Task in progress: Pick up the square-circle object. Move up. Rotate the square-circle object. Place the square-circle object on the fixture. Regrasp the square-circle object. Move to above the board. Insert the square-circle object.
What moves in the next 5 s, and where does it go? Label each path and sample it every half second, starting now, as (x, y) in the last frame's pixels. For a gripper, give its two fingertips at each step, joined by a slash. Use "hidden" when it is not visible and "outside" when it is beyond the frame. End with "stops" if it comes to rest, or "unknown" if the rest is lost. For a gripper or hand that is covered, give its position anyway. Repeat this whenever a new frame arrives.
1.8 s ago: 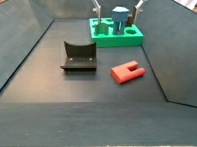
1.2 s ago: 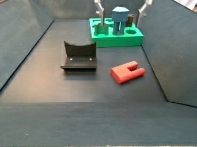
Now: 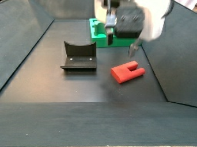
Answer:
red square-circle object: (127, 72) (127, 72) (127, 72) (127, 72) (126, 71) (125, 70) (126, 67) (129, 58) (133, 46) (135, 47) (135, 48)
gripper: (110, 45)/(129, 55) (116, 57)/(132, 70) (116, 62)/(130, 75) (113, 67)/(126, 81) (116, 71)/(122, 77) (115, 69)/(121, 76) (115, 69)/(121, 76) (117, 60)/(123, 66) (121, 48)/(128, 54) (123, 46)/(127, 53) (125, 46)/(125, 53)

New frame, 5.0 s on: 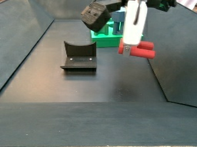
red square-circle object: (135, 48) (135, 50) (134, 51) (132, 52) (129, 52) (128, 58) (126, 66) (125, 71) (124, 73) stops
gripper: (125, 46)/(125, 53) (127, 47)/(123, 52) (129, 48)/(121, 52) (130, 49)/(120, 51) (131, 49)/(119, 50) (130, 55)/(119, 55) (128, 64)/(118, 64) (131, 69)/(113, 70) (134, 62)/(111, 62) (137, 51)/(112, 51) (137, 47)/(114, 51)

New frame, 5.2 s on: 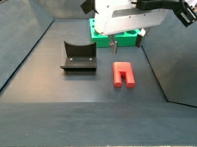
gripper: (136, 47)/(115, 52) (132, 45)/(118, 55) (129, 44)/(122, 56) (124, 43)/(127, 57) (120, 43)/(132, 57) (117, 44)/(135, 56) (114, 46)/(138, 54) (113, 48)/(139, 52) (113, 49)/(138, 50) (113, 58)/(137, 59) (112, 66)/(135, 66)

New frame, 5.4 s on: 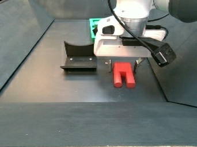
red square-circle object: (123, 74) (125, 69) (127, 57) (130, 44) (133, 30) (123, 19) (105, 14) (92, 13) (84, 15) (78, 18) (79, 19)
gripper: (111, 70)/(133, 70) (117, 66)/(127, 66) (118, 56)/(129, 56) (120, 44)/(131, 45) (122, 29)/(135, 29) (114, 16)/(126, 18) (98, 12)/(110, 13) (87, 11)/(99, 13) (78, 14)/(90, 16) (72, 14)/(84, 15) (73, 13)/(85, 13)

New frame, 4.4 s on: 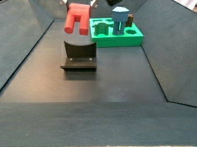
red square-circle object: (78, 18) (79, 18) (80, 23) (80, 35) (80, 47) (80, 52) stops
gripper: (73, 14)/(85, 15) (73, 13)/(85, 13) (74, 19)/(86, 19) (75, 38)/(85, 37) (74, 47)/(84, 46) (68, 46)/(90, 46) (65, 33)/(89, 32) (63, 15)/(88, 15) (65, 4)/(90, 3) (64, 6)/(90, 3) (64, 7)/(90, 4)

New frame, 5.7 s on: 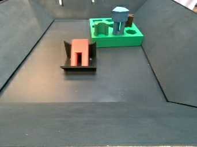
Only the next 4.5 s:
red square-circle object: (80, 52) (80, 52) (80, 52) (80, 52) (80, 52) (81, 51) (80, 35) (80, 19) (80, 4) hidden
gripper: (64, 6)/(91, 4) (64, 4)/(92, 3) (65, 11)/(92, 10) (69, 32)/(93, 30) (70, 46)/(93, 44) (76, 50)/(86, 49) (76, 37)/(87, 36) (75, 20)/(87, 19) outside outside

